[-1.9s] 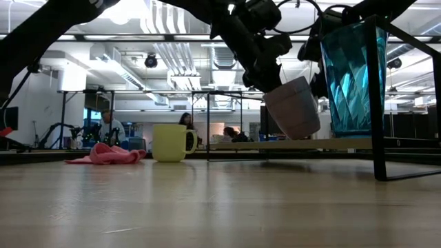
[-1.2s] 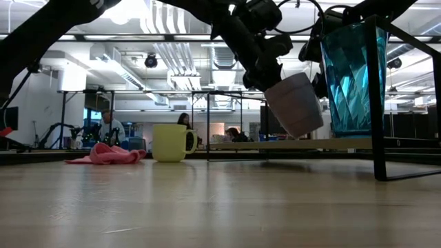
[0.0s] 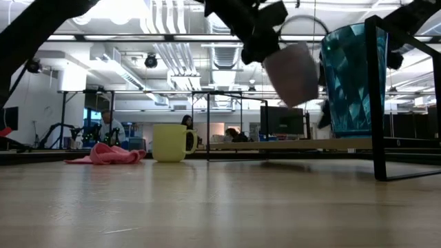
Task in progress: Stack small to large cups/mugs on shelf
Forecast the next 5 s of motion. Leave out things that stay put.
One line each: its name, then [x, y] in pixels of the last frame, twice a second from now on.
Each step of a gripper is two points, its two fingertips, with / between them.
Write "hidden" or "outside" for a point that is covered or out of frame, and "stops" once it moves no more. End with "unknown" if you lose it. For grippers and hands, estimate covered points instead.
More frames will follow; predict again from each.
mauve ceramic mug: [292, 74] [286, 93] [284, 101] [286, 107] [289, 111] [293, 111] stops
robot's left gripper: [288, 73]/[288, 73] [284, 86]/[284, 86] [281, 94]/[281, 94] [283, 99]/[283, 99] [285, 99]/[287, 98] [291, 99]/[293, 98] [295, 95]/[297, 94] [286, 54]/[288, 52] [207, 74]/[209, 72] [172, 109]/[173, 108] [172, 121]/[171, 121]
robot's right gripper: [319, 127]/[319, 128] [315, 122]/[314, 123] [311, 104]/[311, 105] [307, 68]/[307, 70] [306, 51]/[306, 54] [305, 38]/[305, 40] [305, 33]/[305, 35] stops

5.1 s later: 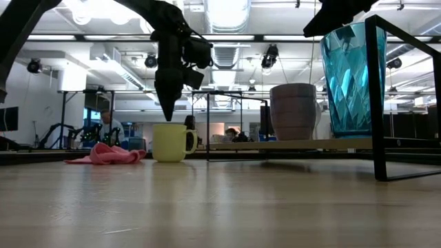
yellow mug: [172, 143] [170, 139] [169, 135] [174, 125] [201, 86] [226, 80] [238, 96] [243, 114] [245, 121] stops
robot's left gripper: [172, 122]/[171, 121] [167, 130]/[167, 129] [171, 134]/[171, 134] [168, 116]/[168, 116] [194, 68]/[194, 68] [224, 68]/[224, 68] [246, 89]/[246, 89] [248, 110]/[248, 110] [252, 108]/[252, 108] stops
robot's right gripper: [304, 33]/[305, 35] [304, 33]/[305, 35] [304, 33]/[305, 35] [305, 36]/[305, 38] [306, 41]/[306, 44] stops

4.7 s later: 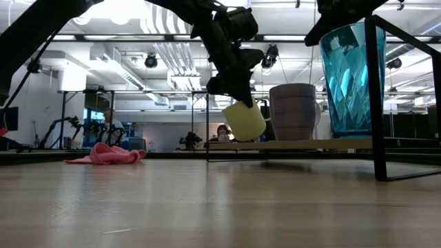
yellow mug: [245, 121] [243, 121] [247, 122] [250, 122] [252, 123] stops
robot's left gripper: [252, 107]/[252, 107] [252, 107]/[252, 107] [255, 105]/[258, 104] [264, 99]/[268, 96] [256, 103]/[260, 101] [243, 99]/[246, 96] [234, 105]/[234, 105] [236, 114]/[236, 114] [249, 107]/[249, 107] [258, 98]/[258, 98] [245, 88]/[245, 88]

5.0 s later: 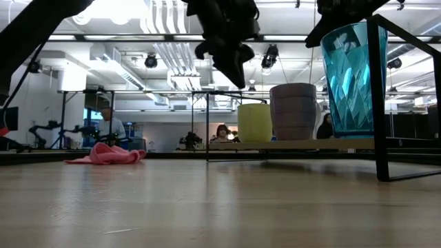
robot's left gripper: [245, 88]/[245, 88] [250, 87]/[250, 87] [244, 55]/[244, 55] outside outside outside outside outside outside [125, 19]/[125, 19] [117, 34]/[117, 34]
robot's right gripper: [306, 43]/[307, 46] [306, 43]/[307, 46] [317, 36]/[317, 39] outside outside outside outside outside outside [357, 0]/[354, 6] [358, 1]/[355, 6]

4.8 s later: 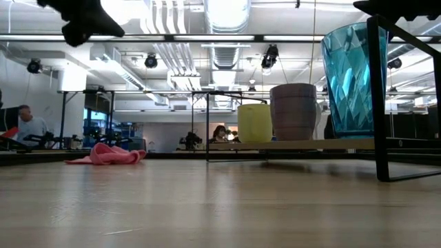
robot's left gripper: [125, 29]/[125, 29] [102, 20]/[102, 20] [105, 23]/[105, 23] [111, 40]/[111, 40] [110, 45]/[110, 45] [108, 47]/[108, 47] [107, 51]/[107, 51] stops
robot's right gripper: [358, 0]/[355, 6] outside outside outside outside/[368, 5] [370, 9]/[365, 14] [366, 33]/[361, 38] [366, 35]/[361, 40] [367, 23]/[362, 28] stops

